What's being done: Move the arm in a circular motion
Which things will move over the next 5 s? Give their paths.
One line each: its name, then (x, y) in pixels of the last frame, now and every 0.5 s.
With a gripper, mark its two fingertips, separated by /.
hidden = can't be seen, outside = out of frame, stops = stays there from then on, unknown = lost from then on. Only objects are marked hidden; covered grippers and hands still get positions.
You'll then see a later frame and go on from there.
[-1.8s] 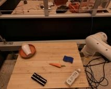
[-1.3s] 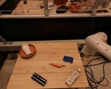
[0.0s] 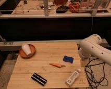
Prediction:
robot's right gripper: (83, 67)/(79, 54) (79, 69)/(75, 56) (75, 71)/(70, 58) (68, 72)/(63, 59) (63, 71)/(57, 59) (60, 69)/(53, 58) (59, 67)/(52, 56) (57, 65)/(50, 55) (56, 63)/(49, 54) (54, 61)/(47, 52) (55, 59)/(48, 50)

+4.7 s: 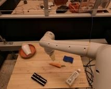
robot's right gripper: (54, 60)/(47, 51) (55, 59)/(49, 50) (56, 57)/(50, 48) (57, 56)/(51, 47) (60, 56)/(54, 47) (64, 56)/(60, 46) (69, 57)/(64, 47) (73, 60)/(69, 49) (74, 62)/(69, 51) (72, 64)/(67, 53) (68, 66)/(62, 55)

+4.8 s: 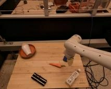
robot's right gripper: (71, 65)/(65, 54) (67, 67)/(60, 56) (62, 67)/(55, 57) (59, 66)/(51, 56) (56, 65)/(48, 55) (54, 62)/(46, 53) (53, 60)/(45, 51) (53, 58)/(46, 49) (55, 56)/(48, 48) (58, 56)/(52, 47) (63, 56)/(57, 46)

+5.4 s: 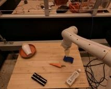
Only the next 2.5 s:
robot's right gripper: (67, 56)/(62, 47) (72, 59)/(67, 49) (75, 61)/(69, 51) (74, 63)/(68, 53) (73, 65)/(66, 54) (70, 67)/(63, 56)

